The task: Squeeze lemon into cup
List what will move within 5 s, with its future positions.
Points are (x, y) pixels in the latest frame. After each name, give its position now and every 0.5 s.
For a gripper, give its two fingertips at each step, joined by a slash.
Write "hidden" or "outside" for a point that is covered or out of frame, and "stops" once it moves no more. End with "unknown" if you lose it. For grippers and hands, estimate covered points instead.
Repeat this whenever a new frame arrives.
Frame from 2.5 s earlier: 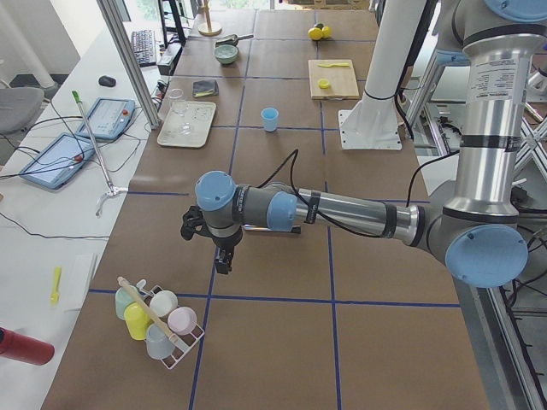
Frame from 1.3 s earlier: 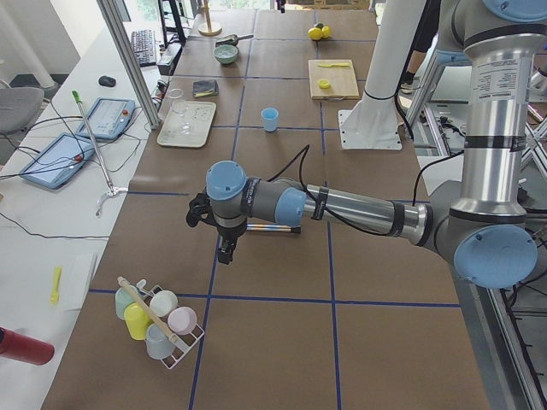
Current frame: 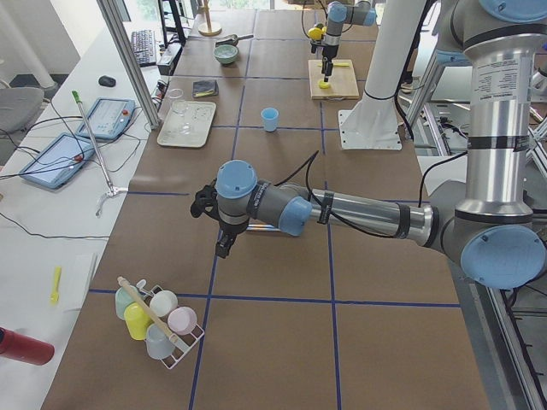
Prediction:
yellow lemon slice: (324, 83) (324, 83) (324, 83) (323, 83) (323, 83) (321, 82) (319, 80) (317, 78) (315, 76) (314, 73) (310, 73)
robot's right gripper: (325, 86)/(323, 78) (331, 90)/(329, 82) (329, 90)/(328, 82) (327, 91)/(326, 83) (325, 92)/(324, 84) (323, 92)/(323, 85) (319, 89)/(319, 84) (318, 87)/(318, 84) (318, 84)/(318, 82) stops

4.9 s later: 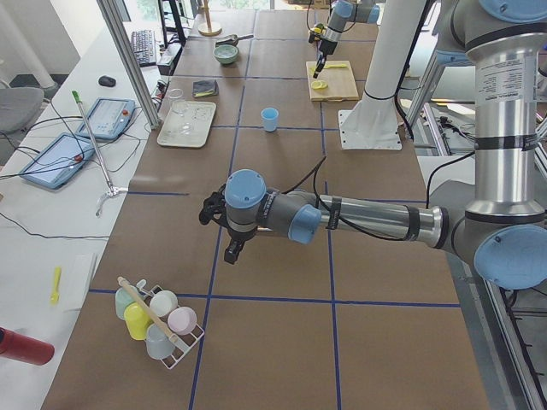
yellow lemon slice: (313, 71) (299, 83) (286, 95) (277, 102) (273, 104) (269, 106) hidden hidden hidden hidden hidden
robot's left gripper: (234, 258)/(248, 232) (233, 257)/(247, 231) (233, 257)/(247, 231) (233, 256)/(247, 231) (236, 257)/(250, 232) (237, 257)/(252, 231) (238, 257)/(252, 231) (238, 257)/(252, 232) (244, 246)/(250, 220) (251, 236)/(254, 213) (254, 233)/(258, 212)
robot's right gripper: (314, 82)/(314, 82) (305, 92)/(305, 91) (289, 107)/(289, 106) (277, 116)/(278, 115) (274, 117)/(274, 116) (271, 117)/(272, 116) (270, 118)/(273, 114) (270, 118)/(273, 113) (270, 103)/(273, 98) (274, 74)/(277, 67) (277, 65)/(279, 56)

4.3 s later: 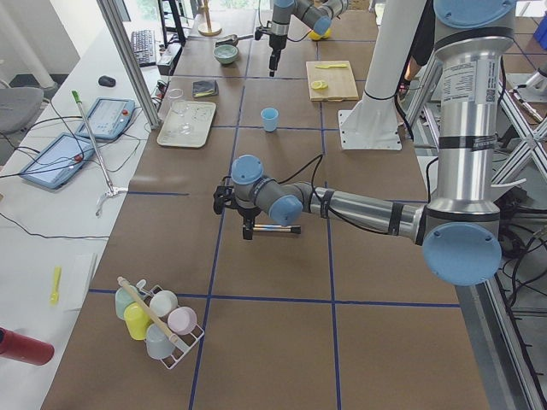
steel muddler with black tip: (273, 228) (273, 228) (273, 228) (273, 228) (273, 228) (273, 206) (274, 165) (276, 123) (272, 101) (267, 87) (267, 93)
robot's left gripper: (249, 237)/(252, 213) (255, 232)/(258, 211) (250, 240)/(254, 220) (251, 238)/(254, 221) (253, 236)/(256, 222) (253, 221)/(254, 215) (250, 161)/(252, 156) (258, 114)/(261, 109) (253, 85)/(256, 81) (245, 68)/(249, 63) (253, 79)/(257, 74)
robot's right gripper: (272, 81)/(275, 75) (277, 65)/(279, 57) stops

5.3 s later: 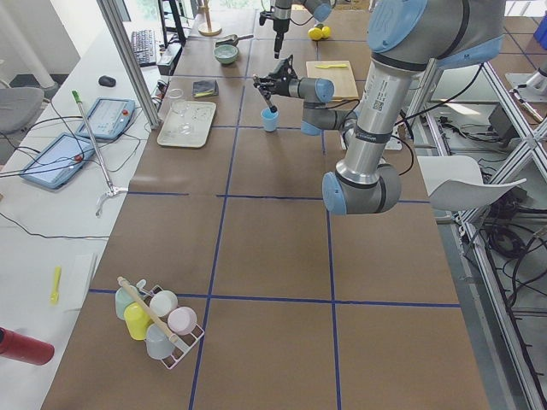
steel muddler with black tip: (267, 97) (267, 99) (265, 102) (266, 105) (267, 108) (263, 97) (260, 85) (258, 99) (256, 117) (258, 142) (267, 181)
robot's left gripper: (254, 85)/(257, 80) (254, 89)/(257, 84) (252, 91)/(255, 86) (253, 97)/(256, 93) (255, 99)/(258, 94) (255, 92)/(258, 87) (248, 72)/(251, 67) (245, 68)/(249, 63) (250, 96)/(254, 91) (239, 142)/(242, 136) (252, 214)/(254, 208)
robot's right gripper: (277, 62)/(280, 54) (278, 62)/(280, 54) (278, 62)/(280, 54) (277, 62)/(280, 54) (277, 62)/(280, 53) (277, 61)/(279, 53) (276, 61)/(279, 53) (276, 61)/(279, 53) (274, 58)/(277, 50) (272, 49)/(275, 41) (276, 42)/(277, 34)

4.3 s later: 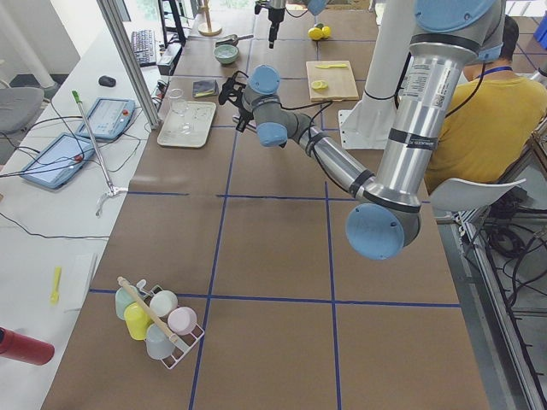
steel muddler with black tip: (255, 129) (264, 169) (273, 208) (277, 229) stops
robot's left gripper: (241, 127)/(244, 121) (248, 192)/(249, 185) (258, 234)/(259, 227) (252, 235)/(254, 229) (249, 235)/(251, 229) (250, 233)/(251, 227) (256, 232)/(257, 226) (256, 231)/(258, 225) (255, 230)/(259, 212) (250, 225)/(258, 205) (238, 247)/(252, 223)
robot's right gripper: (272, 53)/(275, 45) (274, 44)/(276, 35) (276, 42)/(278, 34) (277, 42)/(278, 34) (277, 42)/(278, 34) (277, 42)/(278, 34) (277, 42)/(278, 34) (277, 42)/(278, 34) (277, 42)/(278, 34) (276, 35)/(276, 27) (275, 21)/(274, 15)

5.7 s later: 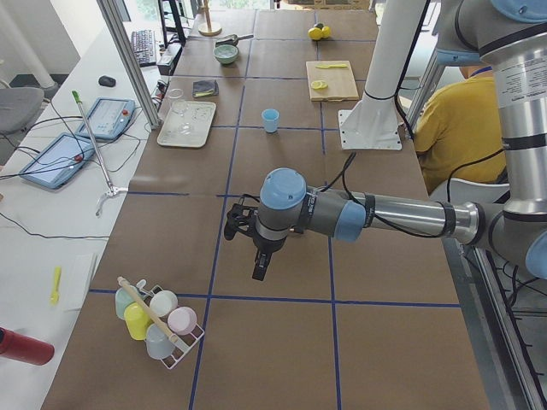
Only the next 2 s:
robot's left gripper: (258, 276)/(266, 247) (267, 290)/(274, 260) (271, 279)/(276, 251) (266, 279)/(270, 251) (256, 295)/(262, 265)

